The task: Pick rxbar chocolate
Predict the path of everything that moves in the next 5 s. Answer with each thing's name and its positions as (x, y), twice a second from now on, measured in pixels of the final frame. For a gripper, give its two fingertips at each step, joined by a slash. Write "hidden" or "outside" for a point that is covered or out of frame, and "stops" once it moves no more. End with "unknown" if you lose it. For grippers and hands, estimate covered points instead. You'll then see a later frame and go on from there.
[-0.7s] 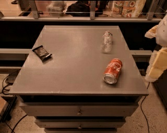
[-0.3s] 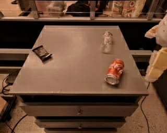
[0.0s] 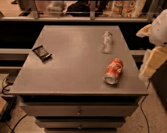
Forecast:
robot gripper: (142, 78)/(137, 35) (123, 75)/(115, 35) (109, 72)/(101, 34) (96, 69)/(90, 33) (83, 64)/(81, 30) (68, 58)/(68, 30) (57, 58)/(58, 31) (48, 59)/(49, 33) (45, 60)/(46, 34) (41, 60)/(43, 36) (39, 61)/(40, 38)

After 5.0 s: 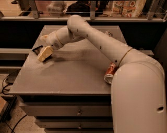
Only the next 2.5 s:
black rxbar chocolate bar: (42, 53) (42, 53) (42, 54) (43, 53) (44, 45) (47, 32)
robot gripper: (39, 61)/(40, 38) (38, 63)/(39, 42) (37, 61)/(38, 45) (36, 56)/(38, 47) (35, 46)/(37, 39) (40, 33)/(40, 23)

